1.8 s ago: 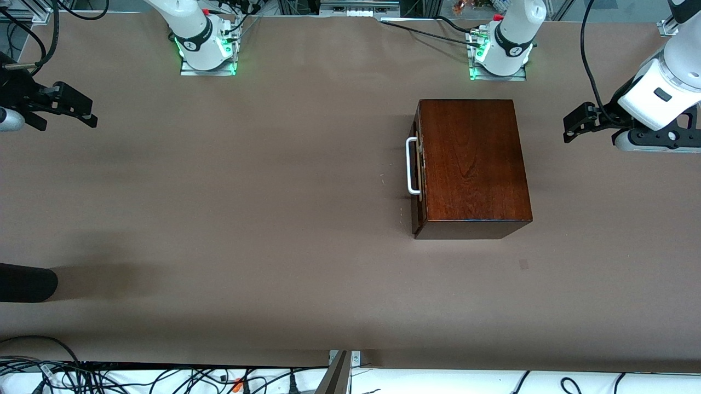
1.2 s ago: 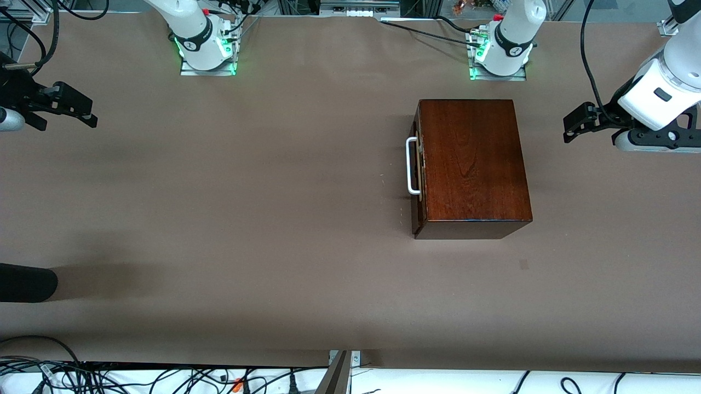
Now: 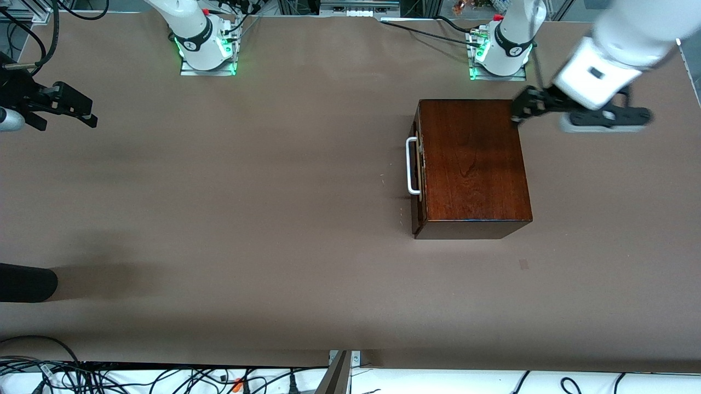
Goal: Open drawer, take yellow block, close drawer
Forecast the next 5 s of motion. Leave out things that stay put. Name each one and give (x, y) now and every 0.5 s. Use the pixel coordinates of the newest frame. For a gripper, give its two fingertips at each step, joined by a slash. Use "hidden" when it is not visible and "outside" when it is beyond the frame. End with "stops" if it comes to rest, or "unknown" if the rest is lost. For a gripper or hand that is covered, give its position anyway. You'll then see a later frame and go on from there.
robot's left gripper: (514, 125)/(558, 125) (430, 104)/(472, 102) (376, 99)/(416, 95) (373, 124)/(409, 120) (378, 142)/(412, 138) (379, 156)/(411, 153) (382, 163)/(412, 161) (384, 167)/(414, 165) (384, 170)/(414, 168) (382, 171)/(411, 169) (378, 171)/(408, 169)

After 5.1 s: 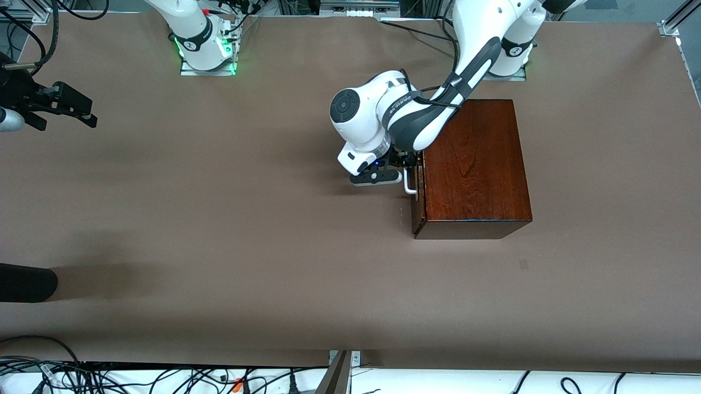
wooden drawer with white handle: (457, 167) (447, 167) (440, 167) (435, 167) (428, 167) (423, 167) (415, 167) (406, 167) stops
yellow block: hidden hidden (415, 160) (410, 160) (404, 160) (399, 160) (390, 160) (382, 161) stops
robot's left gripper: (378, 171)/(407, 169) (369, 170)/(398, 167) (359, 167)/(388, 164) (353, 168)/(383, 164) (347, 168)/(376, 164) (341, 167)/(370, 164) (333, 167)/(363, 164) (325, 166)/(355, 164) (320, 170)/(352, 167) (357, 154)/(395, 149) (437, 151)/(480, 147)
robot's right gripper: (46, 126)/(93, 123) (46, 126)/(93, 123) (46, 126)/(93, 123) (46, 126)/(93, 123) (46, 126)/(93, 123) (46, 126)/(92, 123) (46, 126)/(92, 124) (46, 126)/(92, 124) (45, 126)/(92, 124) (49, 128)/(95, 126) (90, 142)/(133, 137)

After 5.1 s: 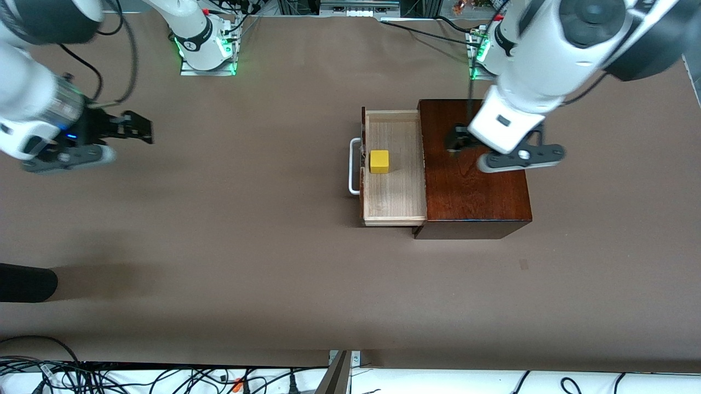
robot's left gripper: (451, 153)/(493, 148) (526, 149)/(569, 148) (566, 134)/(611, 136) (568, 137)/(612, 140) stops
robot's right gripper: (105, 146)/(147, 139) (195, 136)/(231, 116) (295, 148)/(319, 119) (354, 180)/(363, 149) (370, 174)/(373, 145) (373, 178)/(374, 150) (375, 179)/(375, 152) (377, 180)/(377, 153) (378, 178)/(378, 151) (377, 179)/(376, 154) (376, 176)/(377, 160)

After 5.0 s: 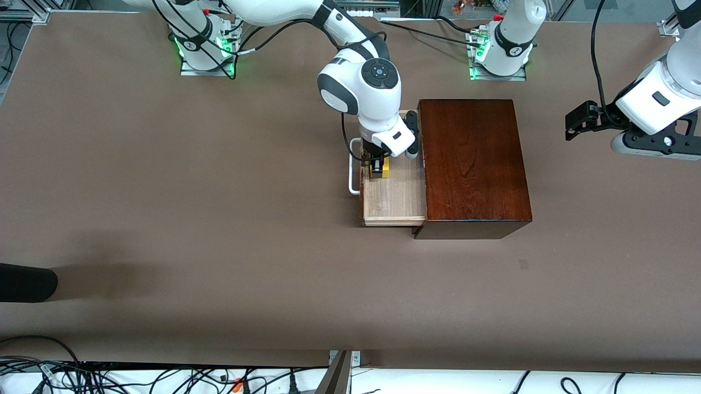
yellow block: (379, 164) (374, 162) (319, 175) (249, 182) (192, 186) (182, 194) (186, 199) (196, 204) stops
robot's left gripper: (569, 136)/(615, 141) (568, 136)/(614, 141) (567, 135)/(613, 141) (521, 128)/(565, 140) (454, 110)/(491, 134) (395, 104)/(417, 135) (352, 113)/(355, 147) (351, 133)/(346, 164) (352, 138)/(345, 167) (354, 144)/(348, 172) (358, 148)/(353, 176)
robot's right gripper: (376, 176)/(377, 161) (369, 172)/(372, 155) (321, 178)/(330, 159) (222, 191)/(240, 174) (168, 186)/(188, 173) (162, 196)/(181, 186) (171, 201)/(190, 194) (186, 204)/(203, 199) (189, 207)/(206, 203) (178, 214)/(207, 208) (165, 217)/(196, 210)

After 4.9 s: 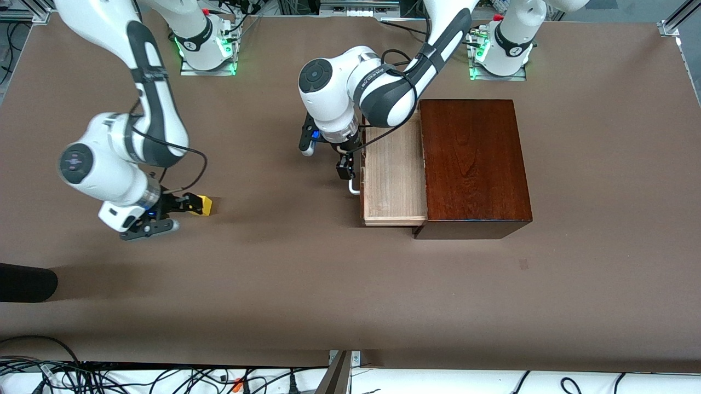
wooden drawer with white handle: (403, 167) (410, 167) (427, 167) (444, 167) (450, 167) (456, 167) stops
robot's left gripper: (358, 148)/(353, 176) (365, 148)/(360, 177) (381, 150)/(379, 179) (399, 159)/(400, 189) (412, 161)/(413, 192) (418, 161)/(421, 191) (400, 156)/(406, 185) (382, 148)/(400, 173) (415, 151)/(452, 169) (470, 142)/(517, 150) (525, 137)/(572, 142)
robot's right gripper: (168, 218)/(198, 211) (117, 192)/(153, 183) (78, 166)/(120, 154) (59, 160)/(105, 148) (64, 160)/(110, 148) (79, 162)/(125, 147) (69, 160)/(115, 144) (74, 144)/(120, 131) (77, 135)/(122, 126) stops

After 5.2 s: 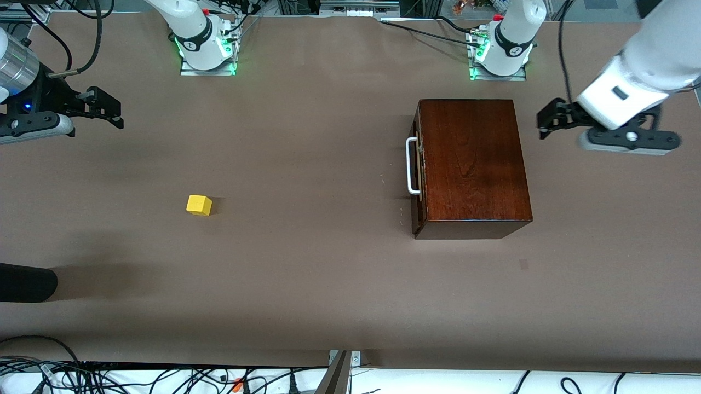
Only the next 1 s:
robot's left gripper: (542, 135)/(590, 139) (566, 130)/(613, 134) (571, 133)/(617, 137)

